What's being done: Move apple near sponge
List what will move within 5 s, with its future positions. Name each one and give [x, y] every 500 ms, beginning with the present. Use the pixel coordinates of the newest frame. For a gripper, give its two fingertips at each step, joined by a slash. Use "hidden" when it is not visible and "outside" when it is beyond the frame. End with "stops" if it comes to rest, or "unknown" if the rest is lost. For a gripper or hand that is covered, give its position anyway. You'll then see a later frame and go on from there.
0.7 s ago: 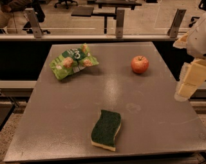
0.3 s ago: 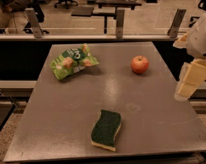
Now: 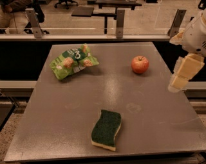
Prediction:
red apple: [140, 65] [140, 65] [140, 65] [140, 65] [140, 65] [139, 65] [139, 65] [136, 66] [131, 71] [127, 79] [123, 87]
robot gripper: [173, 89]/[171, 42] [161, 80]/[163, 40] [153, 76]/[158, 41] [148, 74]/[155, 44] [143, 74]/[151, 47] [139, 74]/[146, 52] [137, 74]/[141, 57] [135, 74]/[135, 61] [131, 81]/[130, 66] [128, 89]/[125, 73] [125, 99]/[120, 81]

